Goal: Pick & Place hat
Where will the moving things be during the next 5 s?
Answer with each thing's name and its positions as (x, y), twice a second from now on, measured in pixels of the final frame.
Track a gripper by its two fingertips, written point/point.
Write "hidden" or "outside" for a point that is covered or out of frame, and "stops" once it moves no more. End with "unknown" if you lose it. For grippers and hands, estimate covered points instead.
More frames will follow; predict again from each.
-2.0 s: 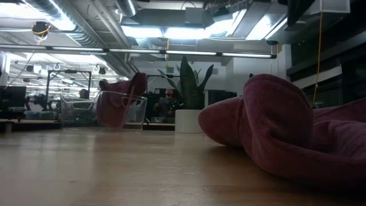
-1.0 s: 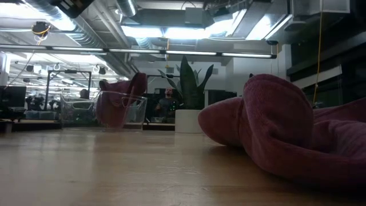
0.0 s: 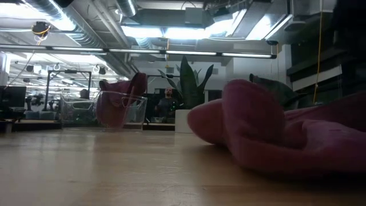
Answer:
maroon baseball cap: (287, 133) (285, 132) (285, 131) (297, 126) (285, 83) (254, 49) (209, 37) (170, 36) (158, 36) (151, 37) (155, 34)
robot's right gripper: outside outside outside outside (338, 6)/(338, 6) outside outside outside outside outside outside

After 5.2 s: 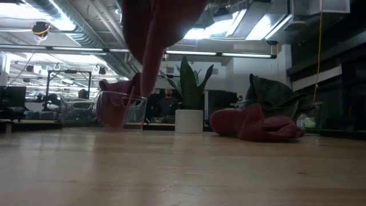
maroon baseball cap: (158, 32) (138, 30) (138, 27) (138, 25) (136, 24) (136, 24) (137, 23) (138, 22) (128, 25) (136, 39) (141, 41)
robot's left gripper: outside outside outside outside outside outside outside outside outside (118, 0)/outside outside

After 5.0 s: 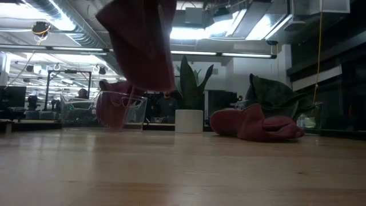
maroon baseball cap: (141, 41) (137, 40) (133, 40) (129, 41) (112, 37) (109, 45) (115, 61) (118, 68) (106, 82) (110, 90) (107, 97)
robot's left gripper: outside (134, 4)/outside outside outside (118, 1)/(118, 1) (106, 16)/(106, 16) (114, 34)/(114, 34) (121, 41)/(121, 40) (112, 53)/(112, 53) (113, 67)/(113, 67) (116, 78)/(117, 78)
robot's right gripper: outside outside outside outside outside outside outside outside outside (222, 2)/(223, 3) (221, 1)/(224, 3)

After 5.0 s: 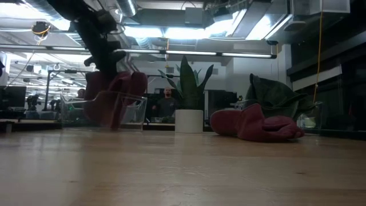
robot's left gripper: (116, 78)/(117, 78) (123, 80)/(125, 79) (122, 79)/(127, 79) (117, 77)/(122, 79) (116, 69)/(121, 72) (113, 52)/(119, 55) (120, 34)/(125, 35) (126, 31)/(131, 30) (131, 27)/(135, 23) (133, 24)/(135, 20) (132, 20)/(134, 15)
robot's right gripper: (221, 1)/(224, 3) (222, 2)/(225, 4) (225, 4)/(227, 5) (226, 4)/(228, 6) (226, 3)/(229, 6) (226, 3)/(228, 6) (242, 34)/(244, 35) (273, 80)/(277, 81) (290, 119)/(300, 122) (287, 113)/(298, 118) (288, 115)/(299, 120)

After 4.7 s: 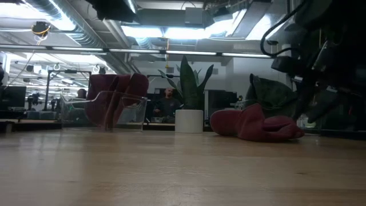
maroon baseball cap: (256, 125) (256, 125) (256, 125) (255, 125) (254, 125) (252, 125) (246, 111) (241, 98) (252, 72) (257, 53) (251, 51)
robot's left gripper: (132, 21)/(134, 17) (132, 20)/(134, 15) (132, 20)/(134, 15) (132, 20)/(134, 15) (132, 20)/(134, 15) (132, 20)/(134, 15) (132, 20)/(134, 15) (133, 18)/(134, 15) (137, 10)/(137, 8) (153, 0)/outside outside
robot's right gripper: (295, 117)/(307, 121) (282, 112)/(293, 117) (288, 124)/(300, 129) (291, 128)/(303, 132) (292, 140)/(305, 143) (295, 144)/(297, 145) (270, 113)/(272, 114) (263, 66)/(265, 66) (266, 24)/(267, 25) (272, 2)/(273, 4) outside/(255, 1)

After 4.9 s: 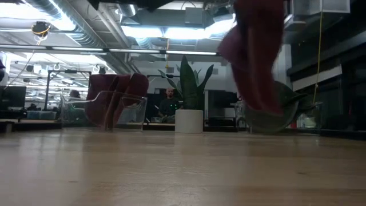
maroon baseball cap: (256, 51) (235, 50) (214, 48) (194, 47) (193, 53) (192, 57) (191, 57) (190, 57) (175, 51) (157, 45) (127, 38)
robot's left gripper: outside (191, 1)/outside (195, 11)/(190, 5) (196, 16)/(192, 11) (194, 21)/(191, 15) (193, 23)/(189, 16) (192, 24)/(188, 17) (191, 21)/(191, 21) (188, 19)/(188, 19) (164, 14)/(164, 14) (135, 3)/(135, 3)
robot's right gripper: outside/(262, 1) (242, 16)/(242, 18) (223, 25)/(224, 27) (208, 5)/(209, 7) (210, 15)/(210, 17) (207, 14)/(208, 16) (202, 13)/(202, 15) (202, 13)/(203, 15) (209, 14)/(213, 25) (220, 12)/(224, 23) (221, 13)/(225, 23)

